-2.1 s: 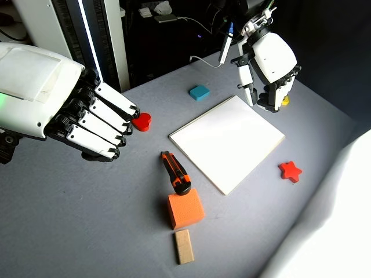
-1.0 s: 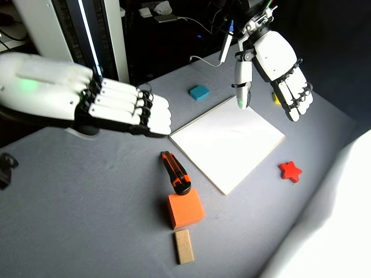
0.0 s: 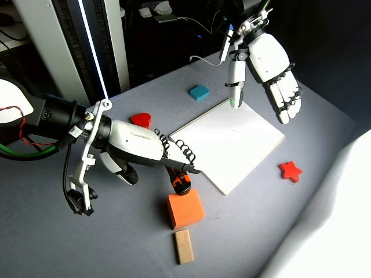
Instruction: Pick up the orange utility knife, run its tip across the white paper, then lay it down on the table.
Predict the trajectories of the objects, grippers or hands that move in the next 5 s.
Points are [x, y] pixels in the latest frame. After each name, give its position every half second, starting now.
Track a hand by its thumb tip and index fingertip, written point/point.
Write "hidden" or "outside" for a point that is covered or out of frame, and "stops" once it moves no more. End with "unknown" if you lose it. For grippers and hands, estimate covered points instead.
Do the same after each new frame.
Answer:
orange and black utility knife: [176, 173] [176, 173] [176, 173] [176, 173] [176, 173] [175, 173] [174, 173] hidden hidden [191, 142] [202, 127]
orange cube: [185, 209] [185, 209] [185, 209] [185, 209] [185, 209] [186, 210] [185, 212] [180, 214] [177, 216] stops
left robot hand: [134, 182]/[197, 157] [147, 182]/[205, 160] [154, 184]/[208, 163] [158, 185]/[209, 166] [161, 185]/[209, 169] [166, 185]/[200, 171] [169, 185]/[189, 172] [168, 190]/[183, 172] [177, 187]/[189, 168] [202, 167]/[209, 150] [218, 141]/[220, 132]
right robot hand: [235, 108]/[285, 123] [232, 108]/[279, 123] [232, 109]/[278, 123] [231, 109]/[277, 124] [230, 110]/[276, 125] [231, 110]/[276, 125] [232, 110]/[277, 125] [233, 110]/[278, 125] [235, 110]/[281, 125] [243, 112]/[289, 125] [253, 114]/[301, 125]

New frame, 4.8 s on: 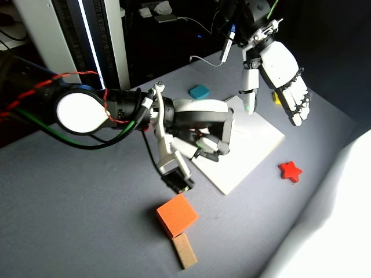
orange and black utility knife: [200, 129] [204, 125] [203, 125] [194, 129] [186, 132] [180, 137] [173, 148] hidden hidden [150, 172] [147, 180]
orange cube: [177, 216] [177, 216] [177, 216] [177, 216] [177, 216] [177, 216] [177, 216] [177, 216] [177, 216] [180, 216] [189, 218]
left robot hand: [216, 148]/[219, 135] [221, 130]/[222, 129] [219, 120]/[220, 127] [210, 123]/[211, 130] [200, 126]/[202, 134] [193, 131]/[196, 139] [183, 160]/[191, 155] [162, 185]/[176, 167] [146, 188]/[166, 171] [148, 185]/[183, 171] [142, 184]/[184, 175]
right robot hand: [250, 114]/[297, 125] [258, 114]/[306, 124] [263, 115]/[311, 124] stops

